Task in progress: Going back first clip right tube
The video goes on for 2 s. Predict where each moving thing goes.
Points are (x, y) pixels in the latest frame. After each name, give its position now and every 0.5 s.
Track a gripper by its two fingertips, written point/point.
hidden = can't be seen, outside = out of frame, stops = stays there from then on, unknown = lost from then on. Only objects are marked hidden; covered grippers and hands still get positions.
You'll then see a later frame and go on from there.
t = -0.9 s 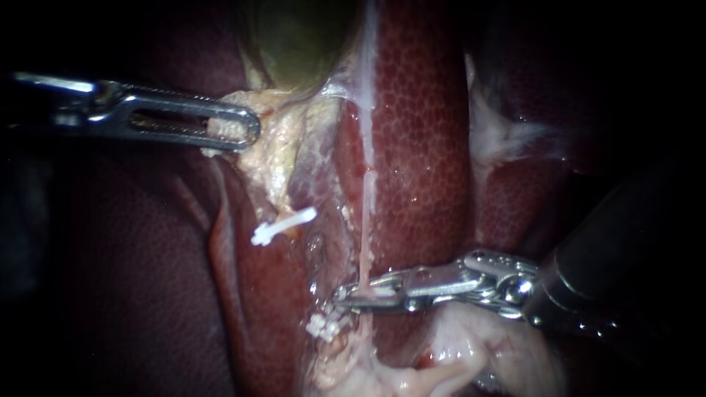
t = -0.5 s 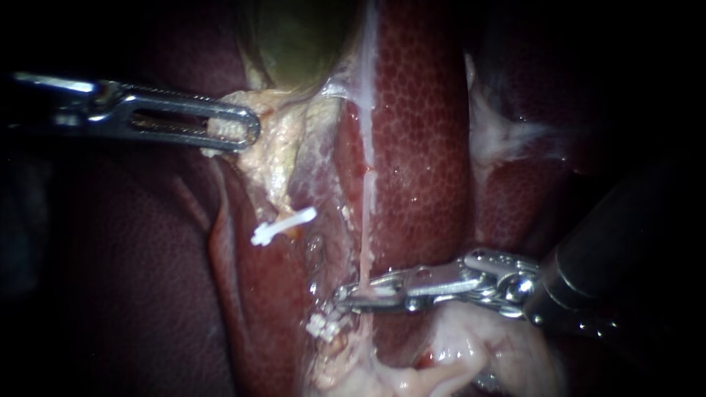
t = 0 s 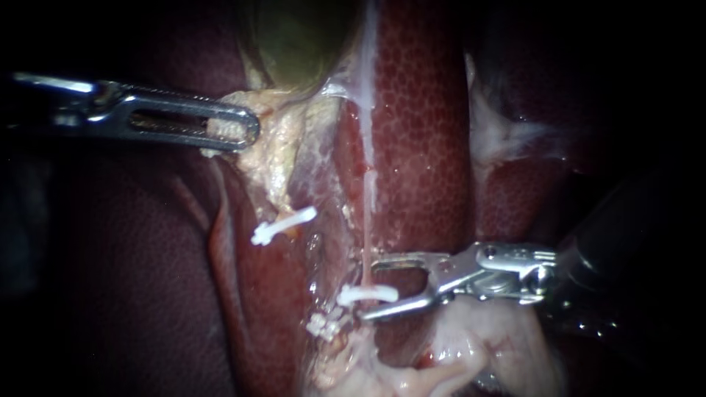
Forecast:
pale gallbladder duct stump: (270, 152) (270, 152) (281, 160) (296, 168) (309, 174)
white surgical clip: (282, 226) (282, 226) (299, 229) (315, 229) (328, 229)
left gripper: (259, 127)/(255, 132) (259, 128)/(255, 133) (277, 137)/(271, 144) (302, 153)/(296, 159) (323, 168)/(318, 173)
right gripper: (370, 266)/(359, 315) (404, 216)/(408, 281) (425, 194)/(430, 264) stops

